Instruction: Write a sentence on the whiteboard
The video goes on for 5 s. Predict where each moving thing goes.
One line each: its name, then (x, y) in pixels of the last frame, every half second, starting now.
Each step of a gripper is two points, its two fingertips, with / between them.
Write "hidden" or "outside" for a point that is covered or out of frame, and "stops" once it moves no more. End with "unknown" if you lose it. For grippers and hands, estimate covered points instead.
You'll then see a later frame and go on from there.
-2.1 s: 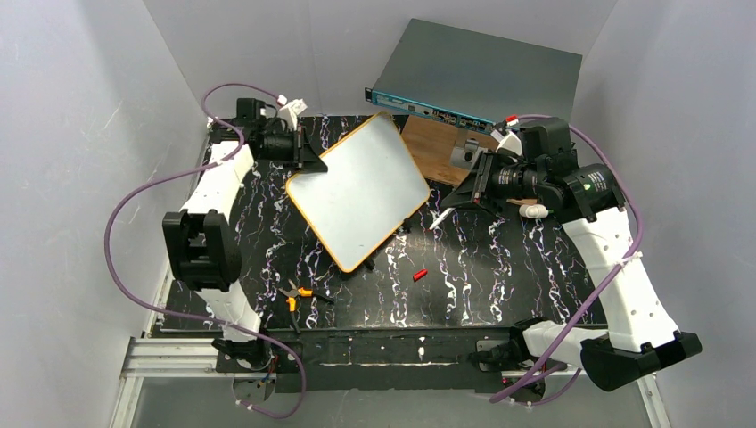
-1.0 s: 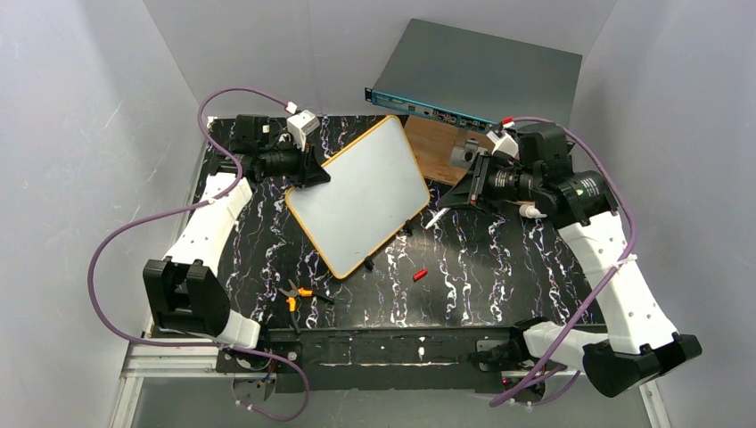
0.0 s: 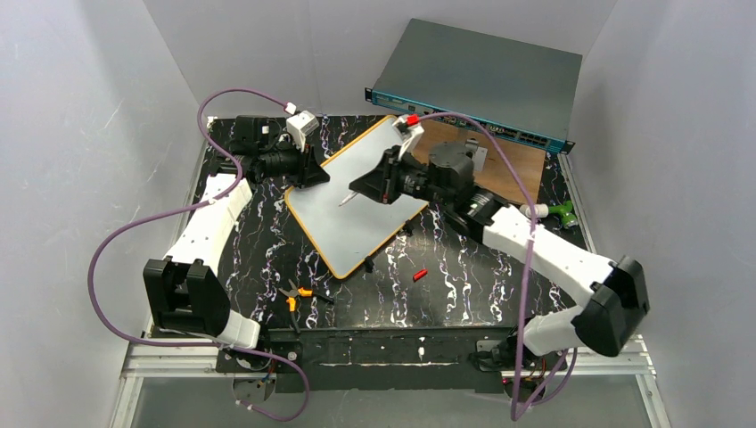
white marker with red tip: (353, 196) (330, 197) (320, 191) (325, 192) (323, 192) (322, 192) (322, 196) (326, 201) (329, 206) (328, 205) (322, 194)
robot's right gripper: (351, 184)/(353, 182) (322, 185)/(324, 184) (316, 176)/(319, 177) (331, 183)/(334, 185) (327, 182)/(329, 183) (325, 182)/(328, 184) (327, 185)/(329, 186) (329, 192)/(332, 193) (332, 196)/(335, 198) (331, 196)/(334, 197) (322, 178)/(325, 179)

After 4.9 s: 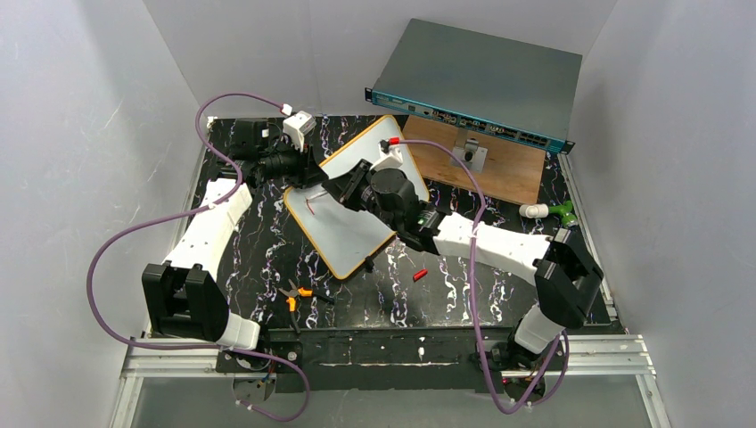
white marker with red tip: (323, 195) (318, 188) (321, 191) (328, 198) (329, 196) (326, 183) (328, 186) (332, 189) (339, 203) (334, 199) (332, 194)
robot's right gripper: (325, 183)/(328, 184) (321, 179)/(324, 180) (326, 180)/(328, 181) (334, 190)/(337, 191) (333, 181)/(336, 183) (330, 172)/(332, 174) (333, 177)/(336, 178) (336, 181)/(339, 181) (340, 186)/(343, 186) (332, 187)/(335, 187) (333, 181)/(336, 182)

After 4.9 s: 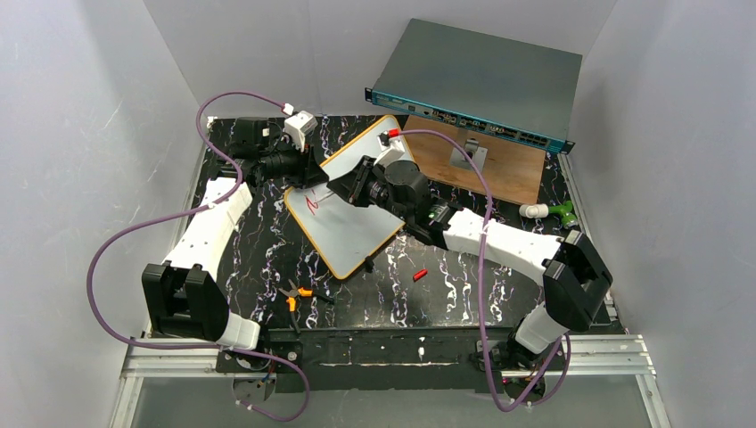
white marker with red tip: (331, 195) (335, 190) (333, 188) (336, 187) (335, 182) (330, 184) (331, 188) (335, 193) (341, 196) (343, 188) (342, 175)
robot's right gripper: (330, 183)/(333, 184) (336, 178)/(339, 179) (335, 180)/(338, 181) (335, 176)/(338, 177) (339, 171)/(342, 172) (336, 169)/(339, 170) (330, 176)/(333, 177) (332, 177)/(335, 178) (341, 182)/(344, 183) (343, 181)/(346, 182) (345, 163)/(348, 164)

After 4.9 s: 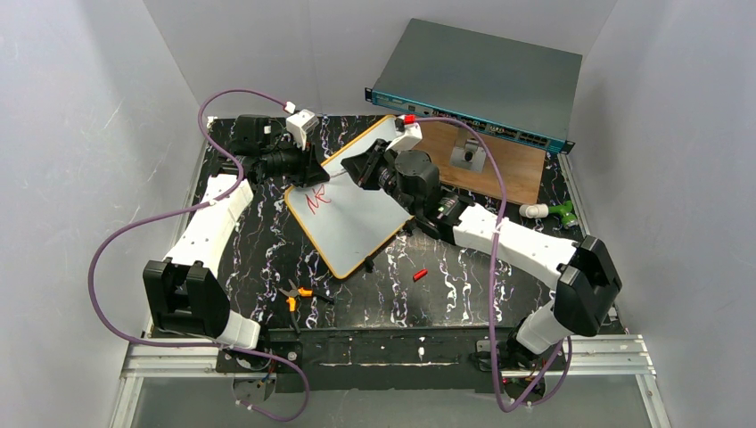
white marker with red tip: (343, 174) (340, 179) (339, 183) (342, 188) (344, 186) (345, 183) (352, 185) (354, 182) (354, 178) (368, 179) (387, 179)
robot's right gripper: (344, 161)/(348, 161) (342, 165)/(345, 166) (340, 173)/(344, 173) (344, 175)/(348, 176) (347, 177)/(351, 177) (348, 167)/(351, 168) (358, 175)/(362, 176) (353, 161)/(357, 162) (352, 159)/(356, 160) (383, 170)/(387, 170) (399, 168)/(403, 168)

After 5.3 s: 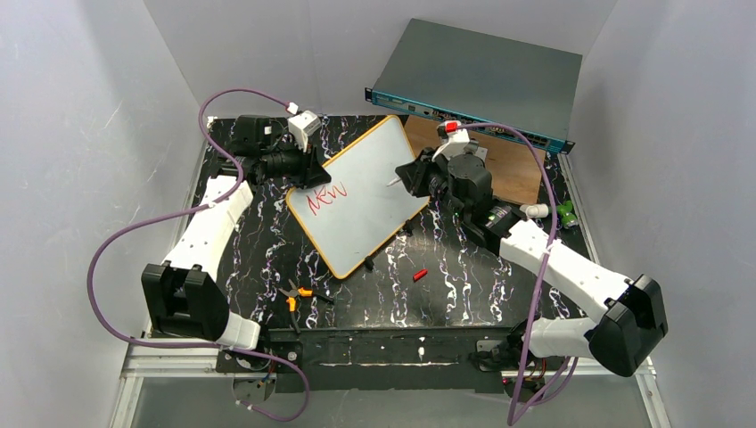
white marker with red tip: (398, 179) (391, 175) (383, 171) (373, 162) (370, 165) (371, 177) (374, 159) (370, 155) (370, 155) (364, 160) (364, 165)
robot's right gripper: (399, 168)/(402, 167) (395, 164)/(399, 164) (386, 163)/(389, 162) (374, 150)/(377, 150) (371, 155)/(374, 155) (374, 159)/(377, 159) (374, 143)/(377, 144) (371, 143)/(374, 144) (370, 145)/(373, 145) (362, 150)/(365, 151) (364, 158)/(368, 158)

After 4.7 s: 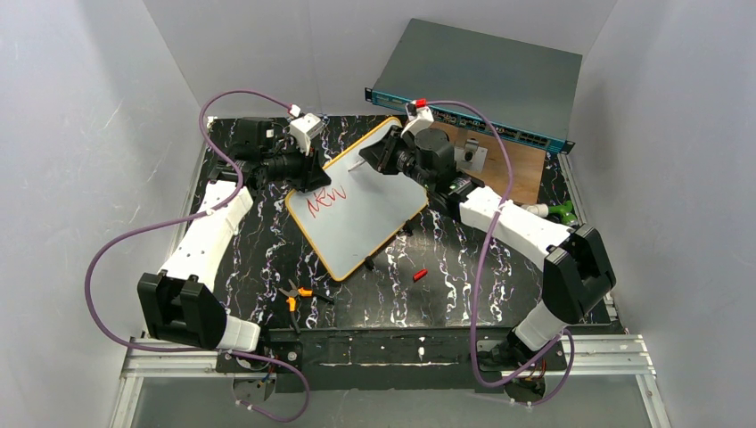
white marker with red tip: (360, 163) (367, 167) (372, 168) (369, 151) (371, 142) (371, 141) (375, 152) (379, 164) (376, 155) (376, 151) (380, 156)
robot's right gripper: (362, 151)/(365, 151) (365, 158)/(368, 158) (374, 155)/(377, 156) (370, 136)/(374, 136) (374, 127)/(378, 127) (373, 128)/(377, 129) (376, 143)/(379, 143) (380, 154)/(383, 154) (375, 138)/(378, 138) stops

